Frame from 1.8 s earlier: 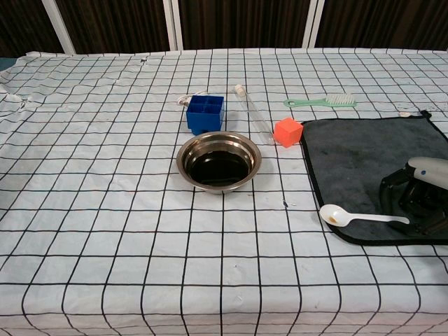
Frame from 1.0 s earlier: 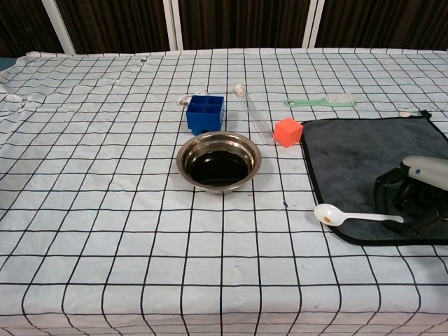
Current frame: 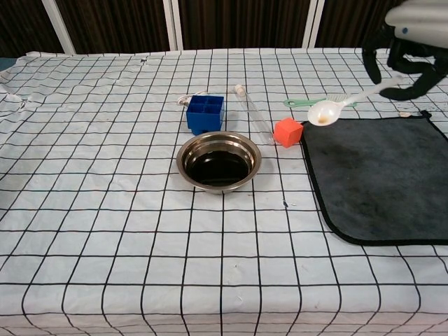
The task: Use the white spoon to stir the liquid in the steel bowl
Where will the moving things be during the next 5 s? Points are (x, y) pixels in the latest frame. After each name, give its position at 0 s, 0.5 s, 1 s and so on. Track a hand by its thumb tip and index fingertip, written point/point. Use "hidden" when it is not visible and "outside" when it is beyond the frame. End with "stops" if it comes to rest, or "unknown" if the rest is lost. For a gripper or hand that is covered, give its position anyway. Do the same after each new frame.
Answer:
white plastic spoon: (351, 100) (290, 101) (234, 111) (227, 131) (224, 148) (227, 152) (224, 150) (230, 144) (240, 146) (237, 156) (220, 161)
five-fingered robot hand: (382, 92)/(377, 81) (317, 90)/(311, 79) (258, 97)/(251, 87) (252, 114)/(244, 105) (249, 128)/(240, 121) (252, 133)/(244, 126) (249, 131)/(241, 125) (255, 126)/(247, 119) (265, 127)/(257, 120) (263, 136)/(255, 129) (244, 142)/(236, 135)

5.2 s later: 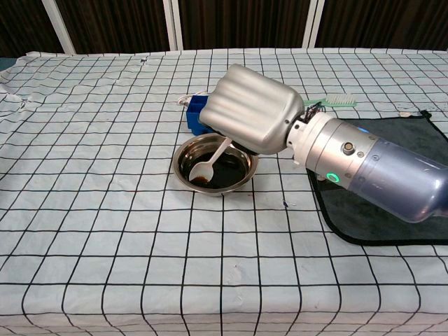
white plastic spoon: (211, 162) (211, 154) (221, 146) (229, 147) (226, 155) (212, 158) (206, 156) (216, 149) (229, 155) (223, 167) (209, 164)
five-fingered robot hand: (234, 144)/(226, 136) (236, 135)/(228, 128) (247, 127)/(239, 120) (256, 129)/(247, 122) (253, 135)/(246, 127) (240, 138)/(231, 131) (232, 139)/(225, 132) (242, 132)/(234, 126) (255, 137)/(247, 130) (251, 148)/(243, 141) (233, 146)/(225, 139)

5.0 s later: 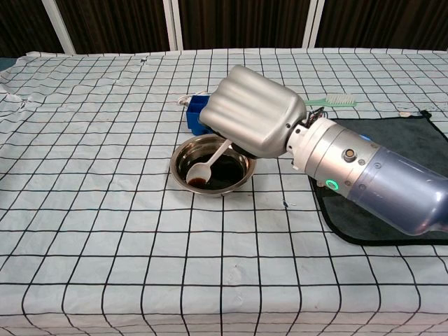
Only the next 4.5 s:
white plastic spoon: (209, 164) (213, 150) (225, 154) (236, 163) (219, 165) (203, 160) (216, 155) (223, 167) stops
five-fingered robot hand: (233, 146)/(225, 139) (239, 133)/(231, 126) (252, 137)/(244, 129) (264, 145)/(256, 138) (249, 146)/(242, 138) (232, 144)/(225, 136) (243, 141)/(237, 133) (248, 146)/(209, 106) (285, 101)/(251, 48) outside

